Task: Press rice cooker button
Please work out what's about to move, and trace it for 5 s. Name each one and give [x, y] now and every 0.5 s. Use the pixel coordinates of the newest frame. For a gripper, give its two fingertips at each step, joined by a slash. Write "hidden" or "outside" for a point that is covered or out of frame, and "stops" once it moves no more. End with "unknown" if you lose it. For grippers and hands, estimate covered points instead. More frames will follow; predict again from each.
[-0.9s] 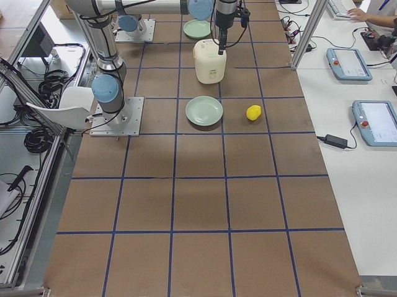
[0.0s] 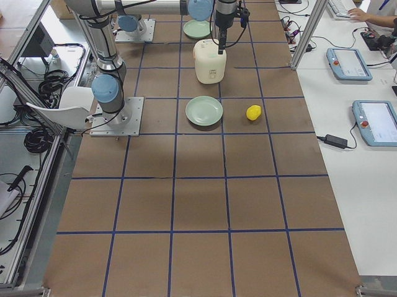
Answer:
black robot gripper: [220, 54]/[220, 53] [217, 46]/[217, 45] [216, 49]/[216, 47] [216, 52]/[216, 51] [216, 55]/[216, 54] stops

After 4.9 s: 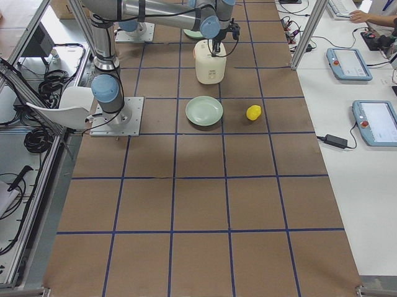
cream rice cooker: [210, 61] [210, 61] [210, 59] [210, 54] stops
black robot gripper: [214, 57]/[214, 56] [214, 50]/[214, 49] [215, 46]/[215, 45] [220, 47]/[220, 46] [223, 49]/[223, 47] [224, 52]/[224, 47] stops

